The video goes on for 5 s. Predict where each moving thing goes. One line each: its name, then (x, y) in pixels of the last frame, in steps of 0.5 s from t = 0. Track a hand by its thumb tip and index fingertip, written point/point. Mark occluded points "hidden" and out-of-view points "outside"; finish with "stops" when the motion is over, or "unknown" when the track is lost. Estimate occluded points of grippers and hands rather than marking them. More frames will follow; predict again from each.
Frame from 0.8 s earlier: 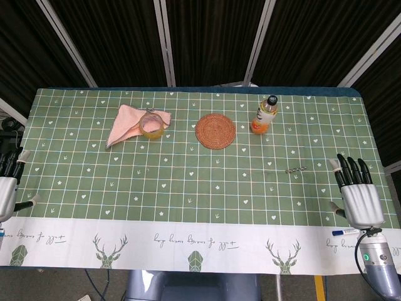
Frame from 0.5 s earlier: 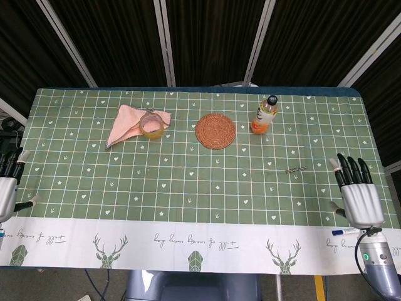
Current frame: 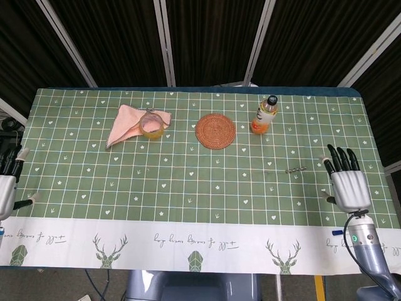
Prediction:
small twisted metal piece: (296, 170) (296, 170) (296, 170) (296, 170) (296, 170) (296, 170) (295, 169) (293, 166) (290, 161) (292, 156) (293, 158)
right robot hand: (323, 193)/(323, 157) (320, 181)/(318, 152) (313, 173)/(310, 151) (306, 172)/(304, 155) (305, 171)/(304, 155) (303, 171)/(302, 158) (303, 170)/(301, 159) (302, 168)/(300, 157) (300, 163)/(297, 152) (301, 158)/(297, 149) (299, 160)/(295, 152)

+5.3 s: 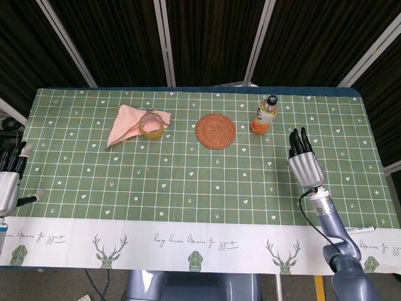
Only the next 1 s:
right robot hand: (296, 164)/(291, 155) (291, 167)/(286, 157) (285, 168)/(281, 159)

